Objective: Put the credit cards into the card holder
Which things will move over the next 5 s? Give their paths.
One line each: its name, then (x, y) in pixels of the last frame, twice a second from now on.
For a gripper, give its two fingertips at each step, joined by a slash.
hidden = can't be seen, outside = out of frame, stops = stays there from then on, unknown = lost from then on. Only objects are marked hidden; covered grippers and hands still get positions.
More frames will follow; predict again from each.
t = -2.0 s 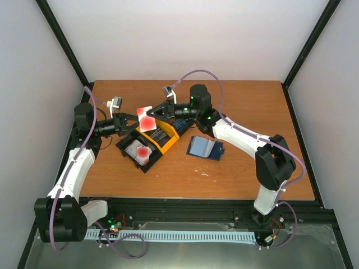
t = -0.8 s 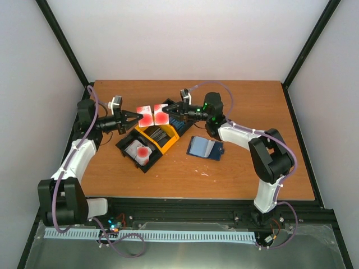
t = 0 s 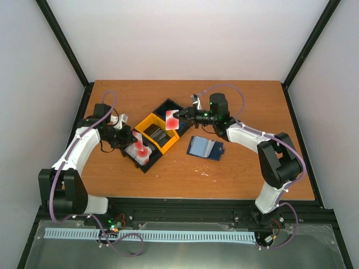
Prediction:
red and white credit card: (172, 120) (175, 123) (178, 125) (194, 133) (210, 144) (209, 145) (208, 147) (207, 147) (206, 147) (203, 147) (202, 147)
red and white credit card: (138, 141) (141, 151) (144, 155) stops
robot's left gripper: (137, 141)/(137, 141) (140, 150)/(140, 149) (135, 150)/(140, 148) (154, 130)/(166, 127) (185, 143)/(192, 143) (185, 145)/(191, 146) stops
robot's right gripper: (174, 115)/(174, 116) (176, 119)/(176, 119) (177, 121)/(178, 121) (200, 124)/(200, 124) (213, 142)/(213, 143) (213, 143)/(213, 143) (210, 144)/(211, 145) (208, 143)/(209, 144) (208, 143)/(209, 144) (202, 143)/(203, 143) (202, 140)/(206, 145)

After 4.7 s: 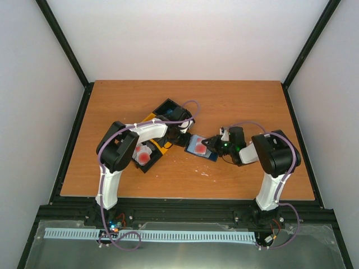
robot's right gripper: (202, 142)/(203, 144) (203, 140)/(209, 146) (201, 146)/(207, 150) (199, 146)/(204, 151) (201, 150)/(208, 152) (200, 154)/(208, 153) (197, 159)/(206, 156) (195, 161)/(204, 157) (194, 158)/(202, 155) (191, 151)/(203, 150) (194, 148)/(207, 149)

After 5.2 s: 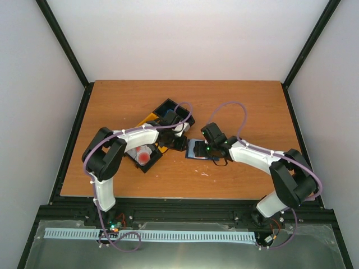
red and white credit card: (200, 149) (200, 149) (198, 148) (195, 147) (194, 147) (194, 147) (193, 147) (192, 146) (192, 145) stops
robot's right gripper: (194, 150)/(207, 150) (197, 152)/(207, 153) (194, 150)/(203, 152) (191, 148)/(199, 150) (193, 148)/(202, 150) (195, 154)/(203, 153) (194, 155)/(199, 154) (191, 152)/(197, 152) (190, 150)/(197, 151) (191, 143)/(201, 144) (193, 149)/(202, 150)

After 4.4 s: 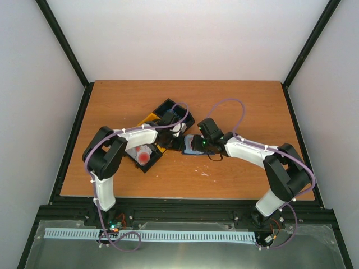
robot's left gripper: (182, 148)/(185, 149) (182, 148)/(185, 148) (182, 148)/(185, 148) (182, 148)/(185, 149) (182, 149)/(184, 150) (177, 144)/(184, 145) stops
robot's right gripper: (191, 144)/(201, 145) (193, 148)/(203, 150) (192, 149)/(202, 150) (189, 148)/(199, 150) (189, 147)/(198, 149) (194, 142)/(202, 144) (195, 150)/(202, 149) (193, 152)/(198, 150) (191, 149)/(196, 148) (189, 148)/(195, 147) (190, 146)/(198, 146)

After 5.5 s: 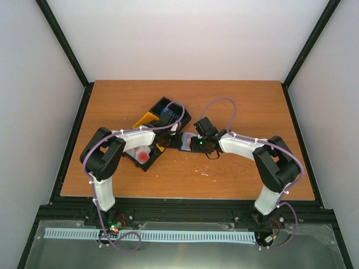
robot's right gripper: (190, 146)/(199, 147) (191, 144)/(200, 145) (187, 144)/(196, 146) (187, 142)/(195, 145) (187, 140)/(195, 145) (187, 141)/(195, 147) (186, 141)/(194, 147) (193, 139)/(202, 144) (189, 143)/(200, 145) stops

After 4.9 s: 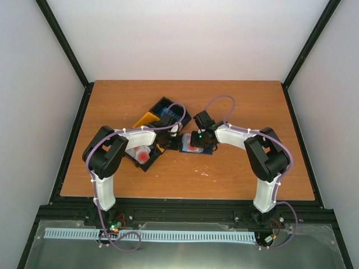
robot's left gripper: (179, 146)/(182, 147) (179, 146)/(182, 147) (179, 146)/(182, 147) (179, 146)/(182, 147) (179, 147)/(182, 147) (179, 146)/(181, 146) (180, 135)/(186, 135) (184, 140)/(187, 140) (183, 141)/(187, 140) (183, 142)/(188, 141) (185, 141)/(190, 140)
robot's right gripper: (191, 143)/(199, 145) (194, 146)/(202, 146) (195, 152)/(200, 151) (194, 150)/(198, 150) (190, 149)/(194, 149) (196, 150)/(202, 150) (198, 140)/(202, 141) (200, 146)/(204, 146) stops

